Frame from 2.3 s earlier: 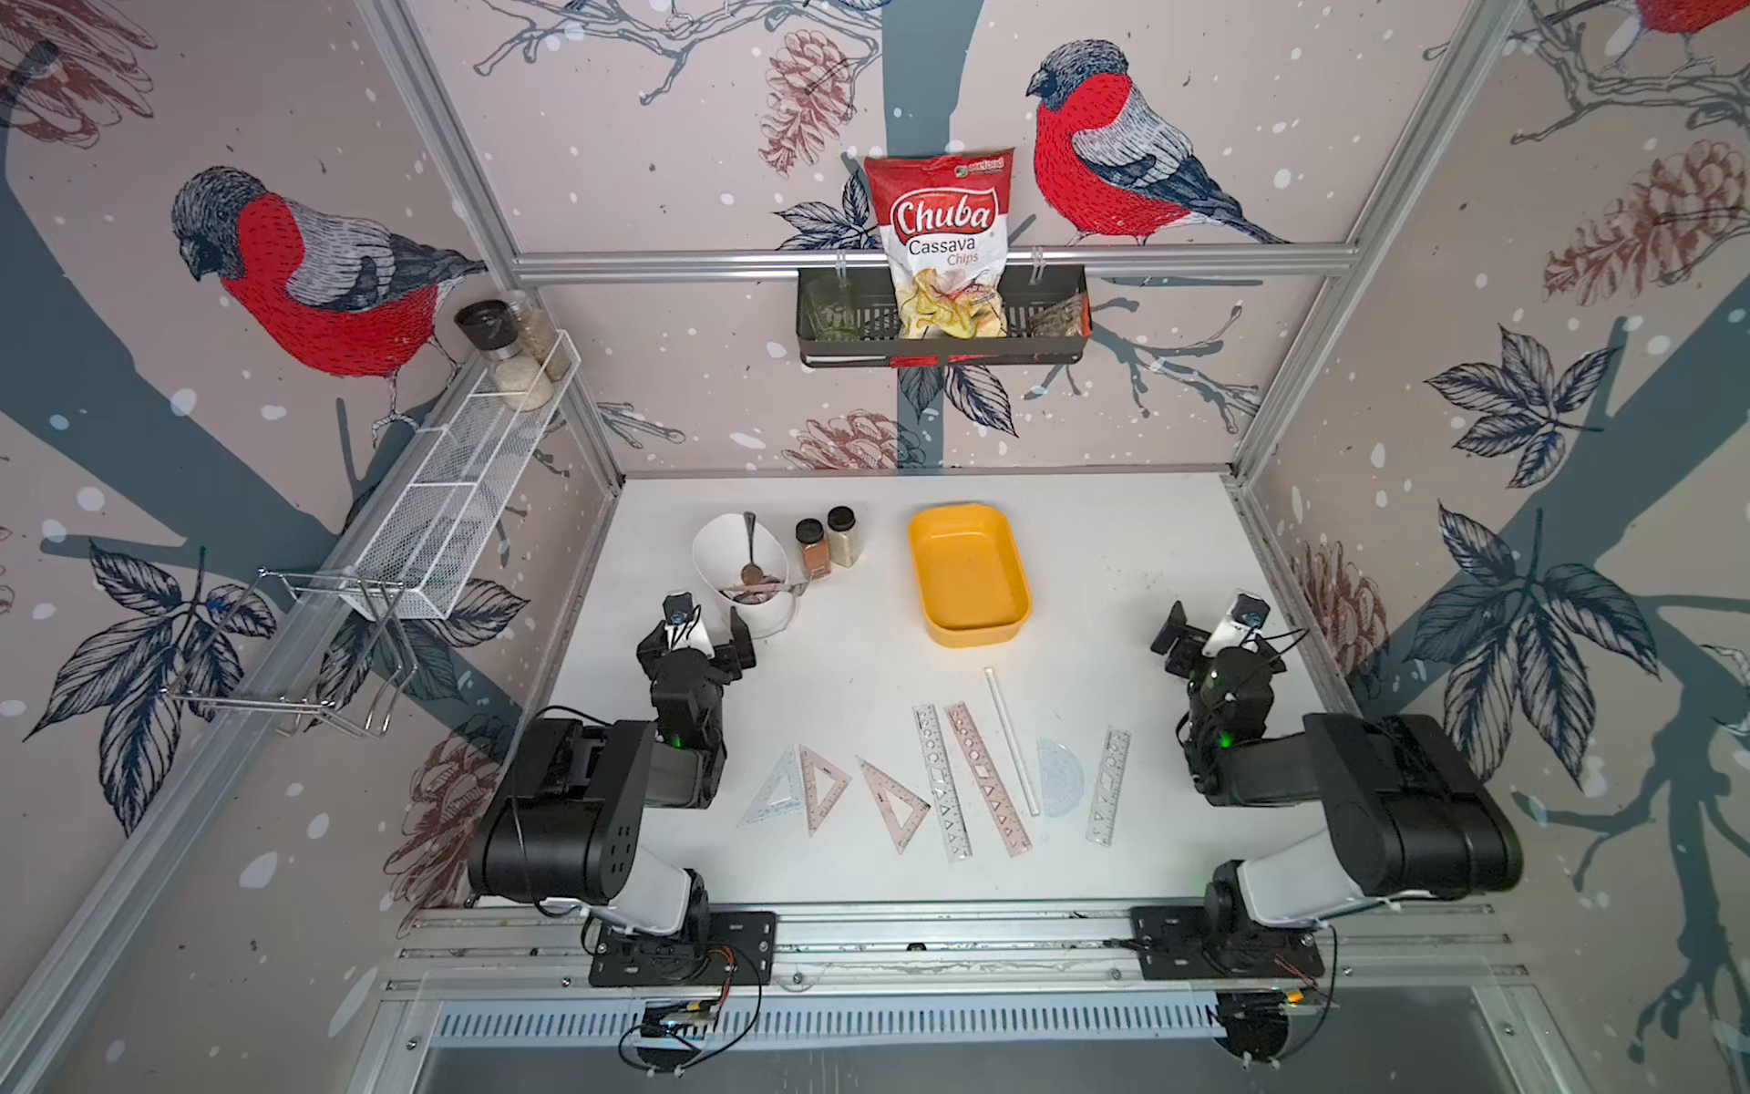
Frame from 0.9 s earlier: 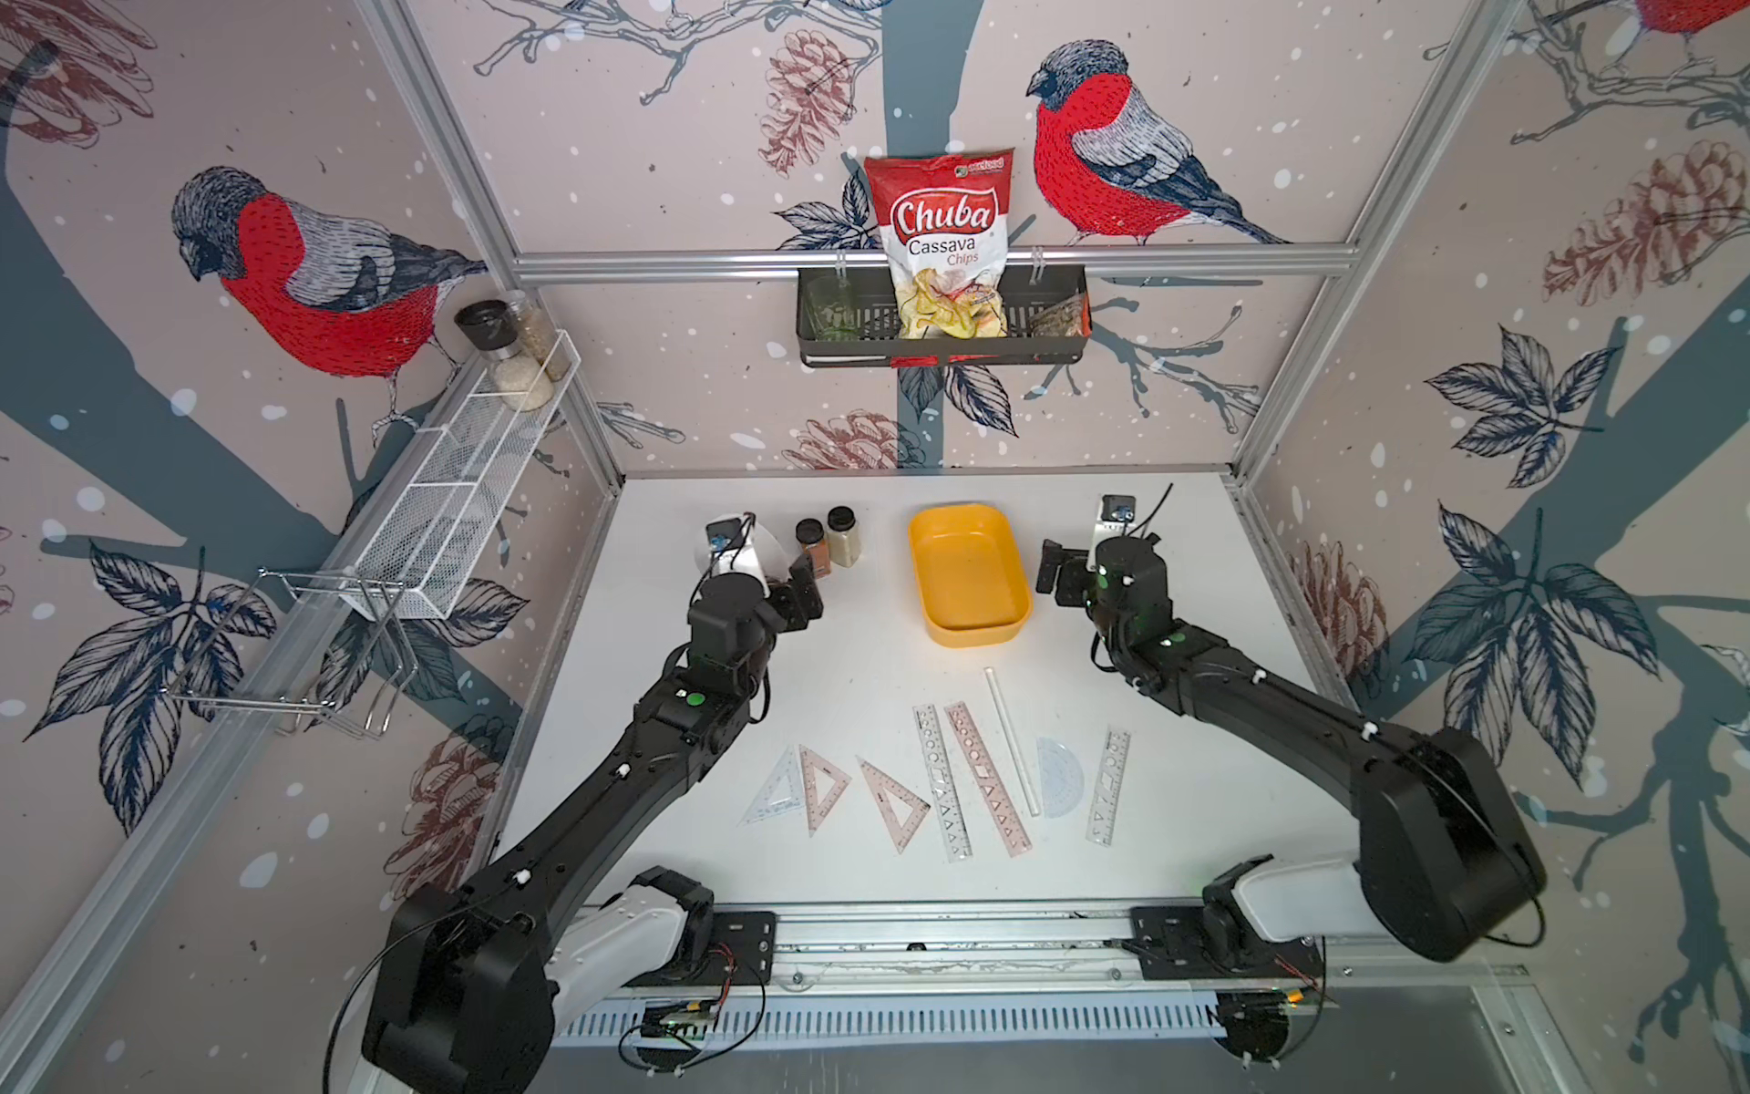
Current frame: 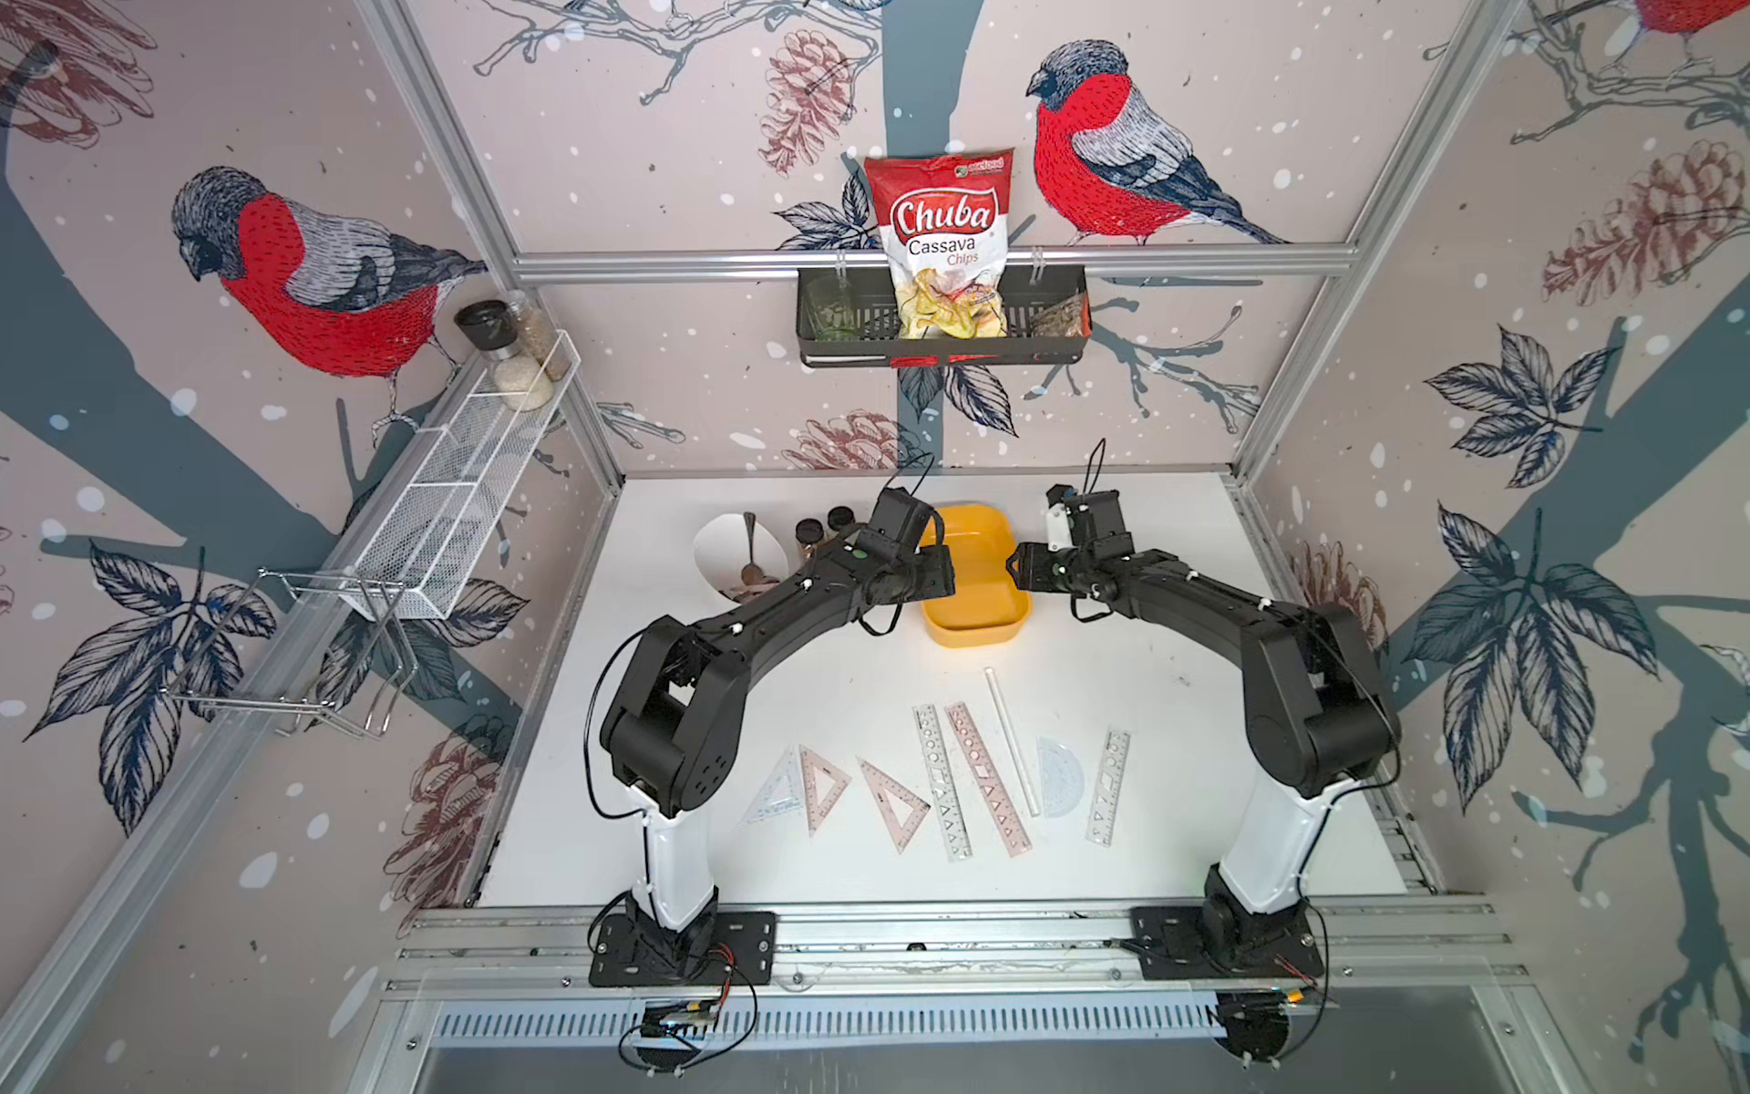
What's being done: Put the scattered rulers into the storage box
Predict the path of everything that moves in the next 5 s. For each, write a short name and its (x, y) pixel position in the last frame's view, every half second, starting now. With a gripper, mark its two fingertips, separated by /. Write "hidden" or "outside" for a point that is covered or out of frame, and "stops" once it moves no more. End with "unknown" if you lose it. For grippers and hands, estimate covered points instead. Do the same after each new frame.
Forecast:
thin transparent ruler: (1012, 741) (1012, 741) (1012, 741) (1012, 741) (1012, 741) (1012, 741) (1012, 741) (1013, 740) (1017, 734) (1015, 676) (1001, 590)
robot's left gripper: (911, 578)/(952, 572) (923, 583)/(958, 578) (931, 583)/(965, 578) (911, 576)/(951, 571) (889, 609)/(929, 608) (885, 614)/(927, 615) (885, 616)/(926, 616) (884, 614)/(927, 614) (883, 610)/(926, 610) (882, 611)/(929, 611) (884, 597)/(940, 598)
robot's right gripper: (1007, 564)/(1038, 565) (1000, 571)/(1025, 572) (1003, 579)/(1028, 580) (1022, 560)/(1057, 561) (979, 713)/(1008, 703) (997, 740)/(1018, 734) (1002, 735)/(1011, 734) (1003, 732)/(1010, 731) (1006, 723)/(1013, 723) (1006, 664)/(1013, 664) (999, 581)/(1006, 581)

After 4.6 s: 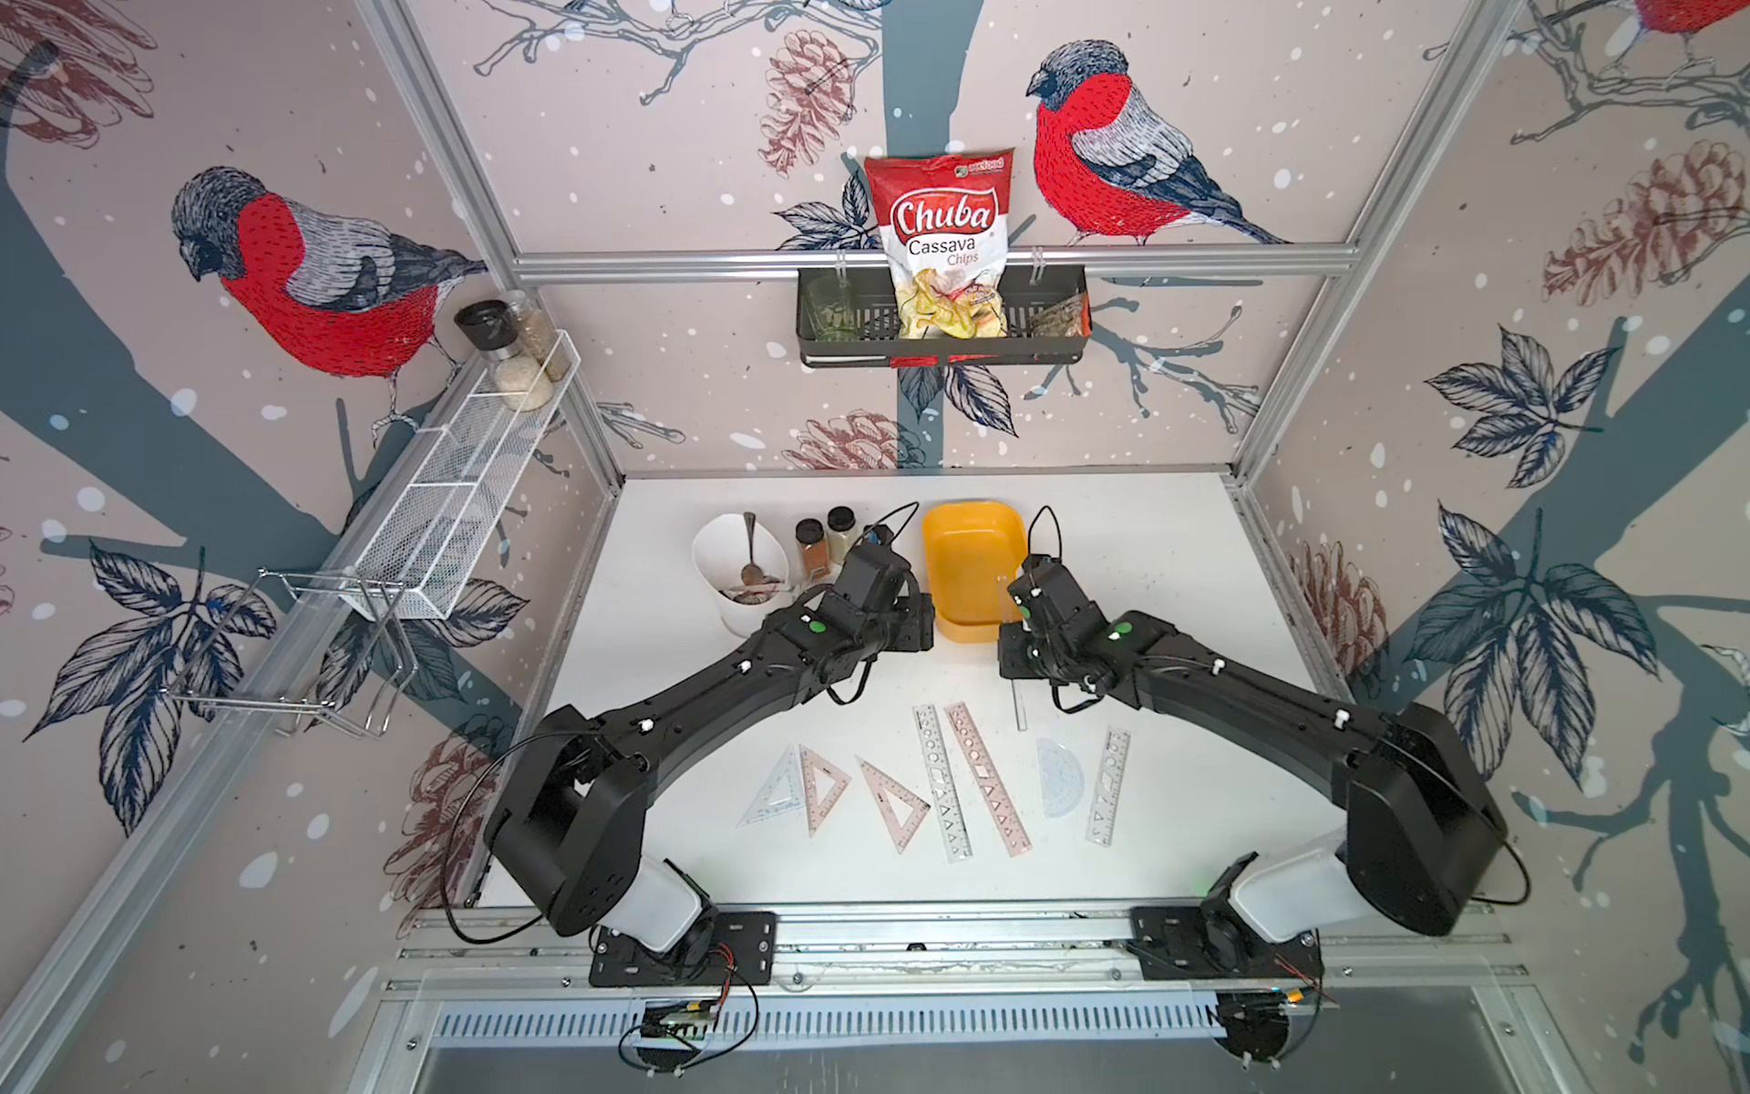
thin transparent ruler: (1014, 662) (998, 572) (979, 556) (976, 567) stops
robot's left gripper: (883, 610)/(931, 611) (882, 594)/(941, 595) (881, 589)/(942, 593) (882, 592)/(944, 596) (882, 594)/(943, 598) (882, 594)/(943, 598) (881, 621)/(939, 624) (879, 634)/(936, 634) (876, 647)/(933, 647) (874, 654)/(930, 654) (895, 672)/(938, 671)
robot's right gripper: (1006, 646)/(1013, 646) (994, 562)/(1001, 562) (972, 539)/(979, 539) (970, 568)/(976, 568) (964, 575)/(975, 574) (956, 552)/(980, 551) (967, 628)/(995, 620) (963, 717)/(992, 703) (970, 771)/(997, 758) (968, 732)/(987, 728) (963, 706)/(989, 705)

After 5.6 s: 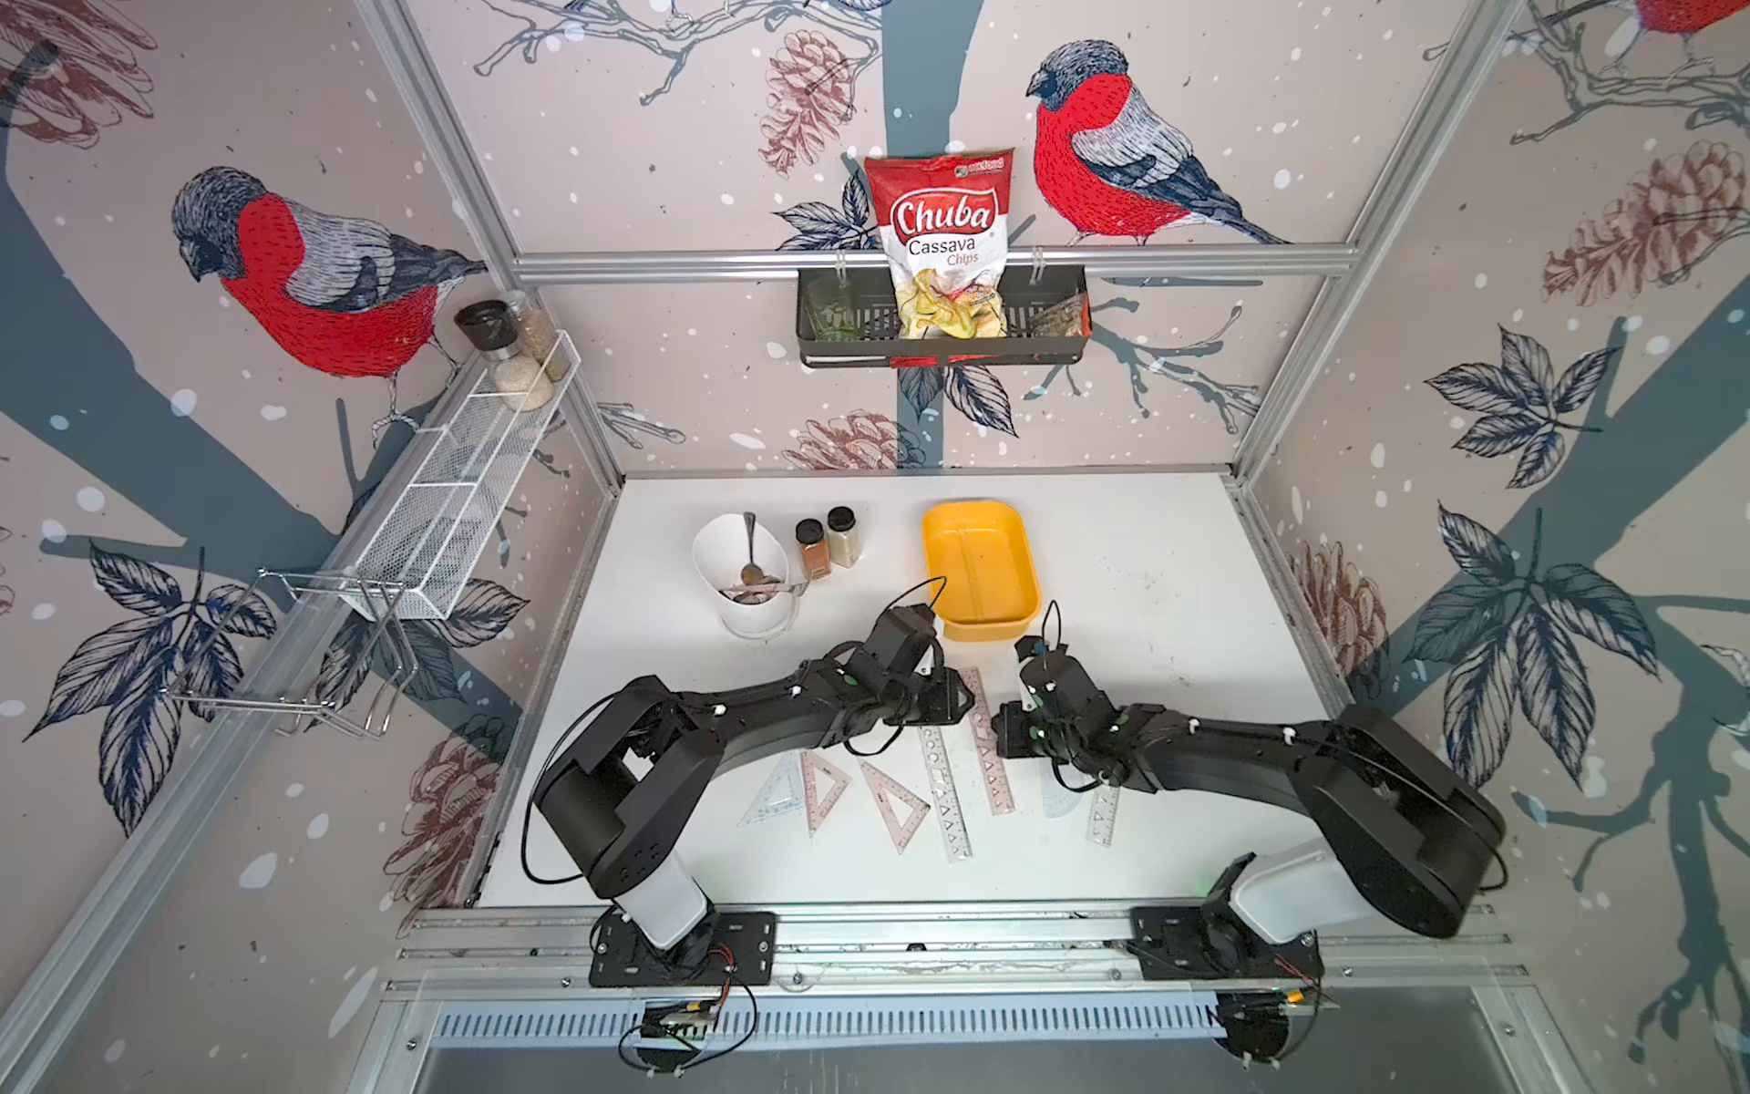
long pink ruler: (987, 738) (986, 738) (981, 734) (971, 725) (971, 722) (982, 665) (987, 647) (993, 629) (975, 568) (961, 558) (954, 572)
robot's left gripper: (950, 702)/(974, 700) (951, 708)/(976, 707) (954, 716)/(978, 715) (967, 714)/(980, 712) (973, 714)/(975, 714) (984, 654)/(986, 653) (996, 630)/(997, 629) (993, 621)/(994, 620) (921, 579)/(958, 568) (891, 589)/(933, 583) (888, 596)/(930, 589)
robot's right gripper: (994, 723)/(995, 723) (991, 722)/(993, 722) (988, 724)/(990, 724) (981, 716)/(982, 716) (994, 715)/(995, 715) (1011, 688)/(1029, 690) (990, 676)/(998, 681) (989, 667)/(989, 667) (976, 589)/(977, 590) (959, 589)/(961, 589) (956, 604)/(958, 604)

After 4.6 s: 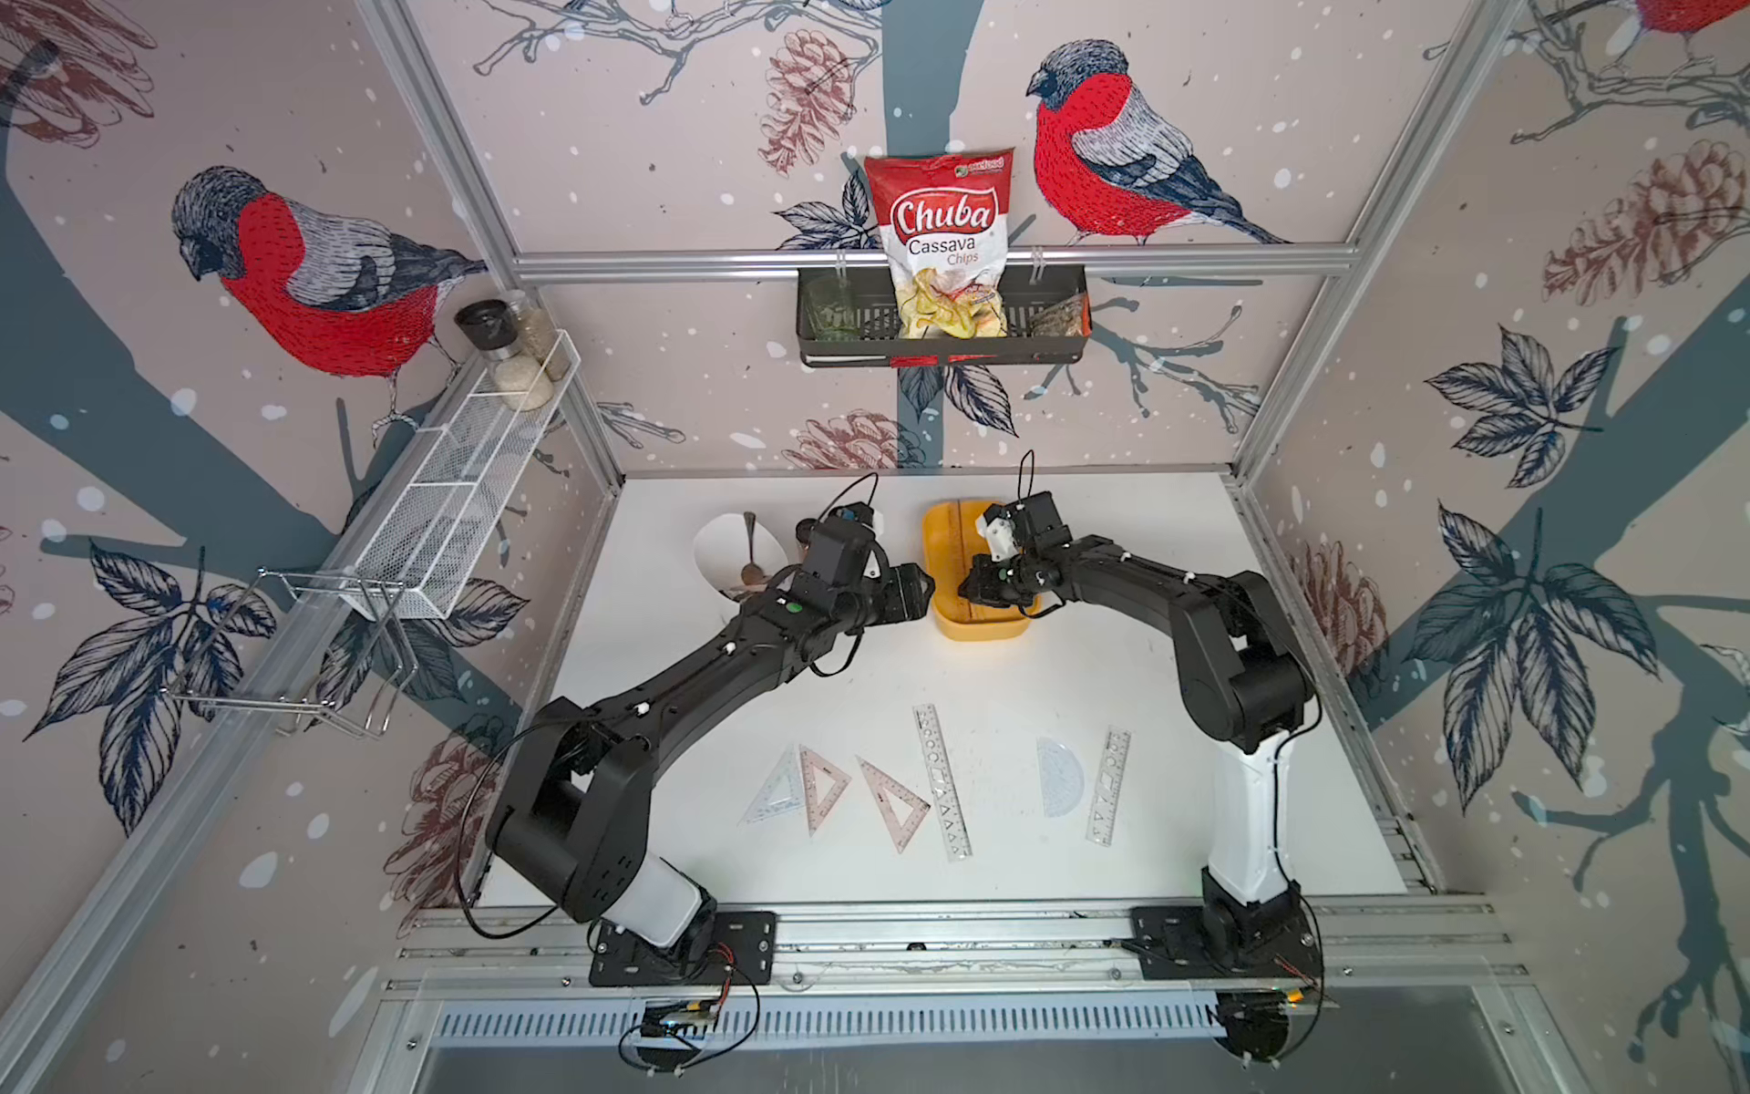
robot's left gripper: (890, 590)/(932, 583) (889, 597)/(930, 590) (888, 597)/(930, 590) (889, 644)/(927, 640) (860, 700)/(898, 693) (860, 707)/(898, 700) (869, 724)/(905, 717) (908, 760)/(932, 757) (911, 766)/(932, 763) (928, 761)/(947, 758) (937, 758)/(950, 756)
robot's right gripper: (958, 592)/(960, 592) (956, 604)/(958, 605) (953, 599)/(965, 600) (956, 622)/(974, 619) (911, 769)/(942, 758) (921, 761)/(951, 754) (935, 730)/(961, 726) (958, 745)/(959, 745) stops

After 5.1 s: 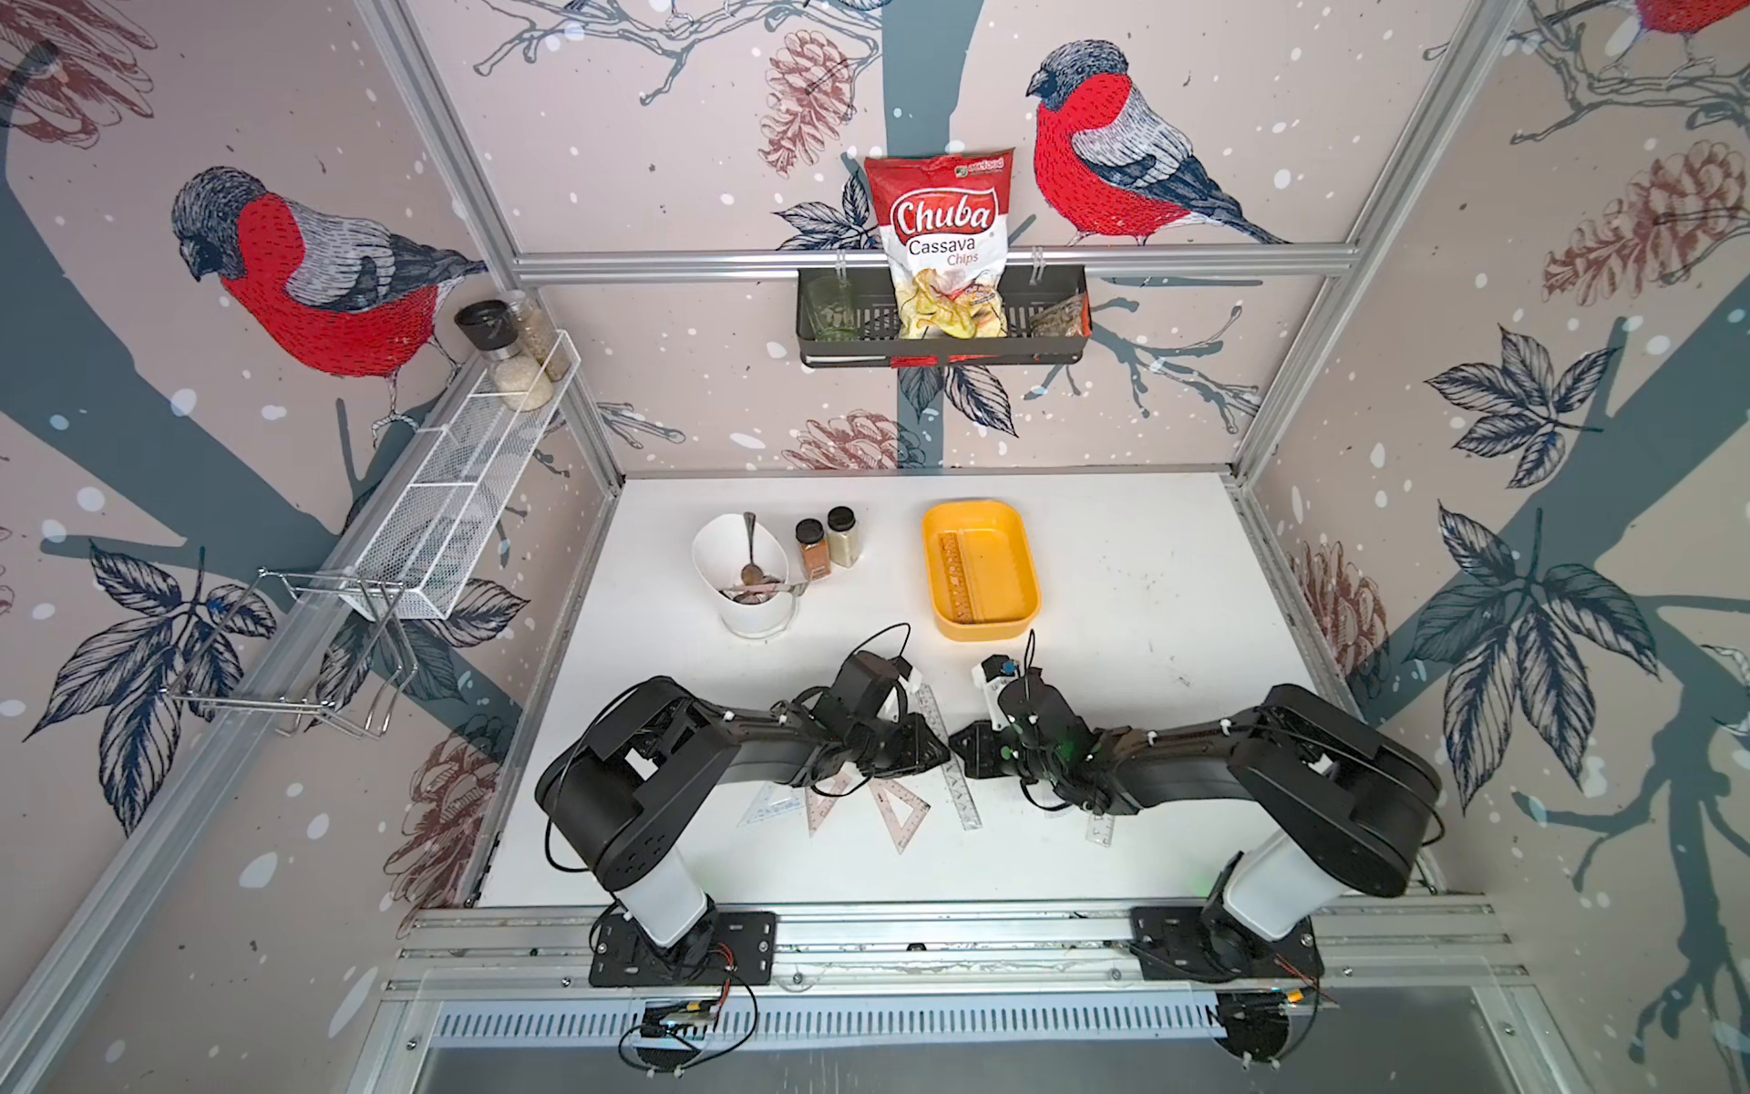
long clear stencil ruler: (946, 755) (948, 745) (958, 718) (972, 672) (974, 629) (970, 576) (961, 558) (956, 565) stops
robot's left gripper: (939, 758)/(948, 756) (946, 754)/(947, 753) (958, 708)/(960, 707) (970, 670)/(972, 669) (974, 660)/(975, 659) (941, 597)/(969, 588) (918, 605)/(951, 599) stops
robot's right gripper: (952, 743)/(953, 743) (959, 744)/(960, 744) (978, 719)/(993, 718) (970, 716)/(979, 718) (974, 702)/(974, 702) (968, 608)/(969, 608) (958, 582)/(959, 583) (948, 597)/(950, 597) (950, 601)/(952, 602) (944, 606)/(952, 607) (946, 586)/(964, 588)

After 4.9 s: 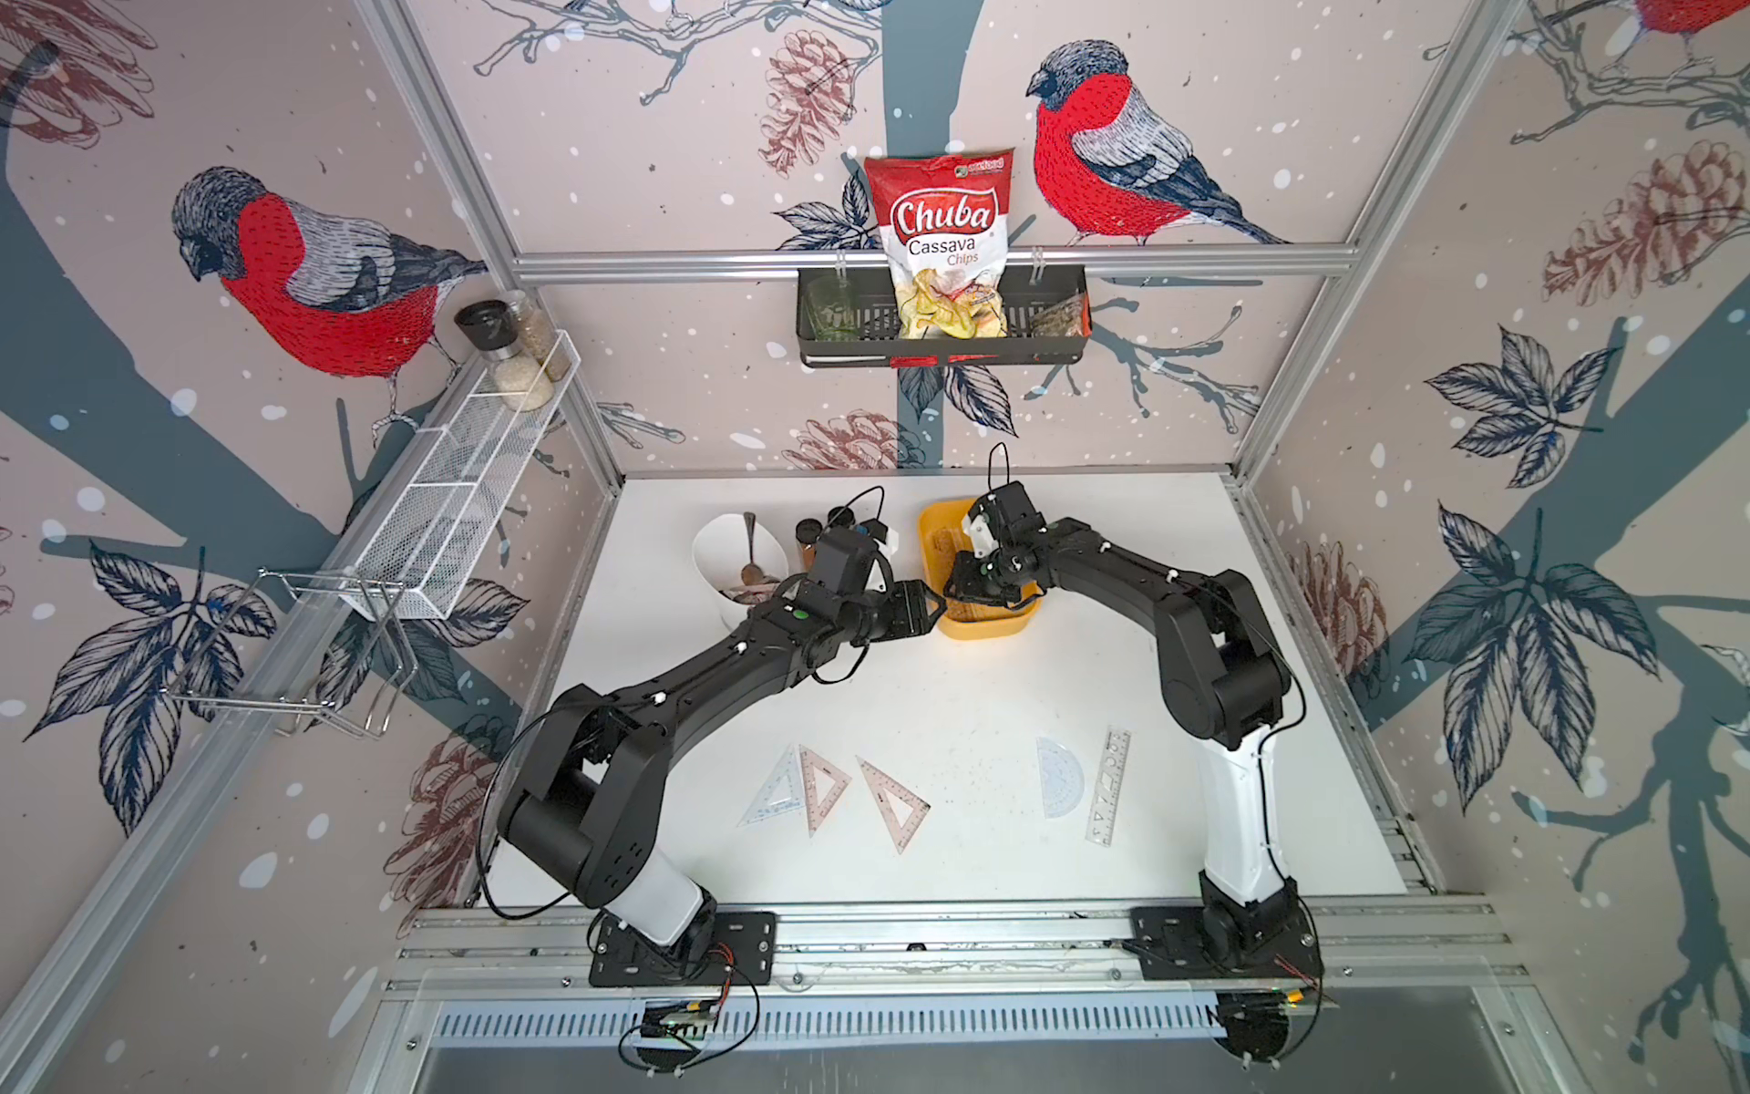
pale blue protractor: (1058, 777) (1058, 777) (1058, 777) (1058, 777) (1028, 777) (1017, 772) (1007, 767) (998, 763) stops
robot's left gripper: (913, 610)/(945, 604) (935, 633)/(968, 631) (947, 710)/(999, 718) (944, 725)/(995, 732) (935, 741)/(983, 748) (937, 750)/(975, 754) (951, 752)/(972, 753) (963, 757)/(988, 757) stops
robot's right gripper: (943, 592)/(960, 594) (983, 617)/(1007, 616) (1046, 767)/(1089, 770) (1037, 770)/(1080, 775) (1012, 771)/(1049, 776) (996, 767)/(1027, 771) (1015, 748)/(1020, 748) (1020, 759)/(1021, 759) stops

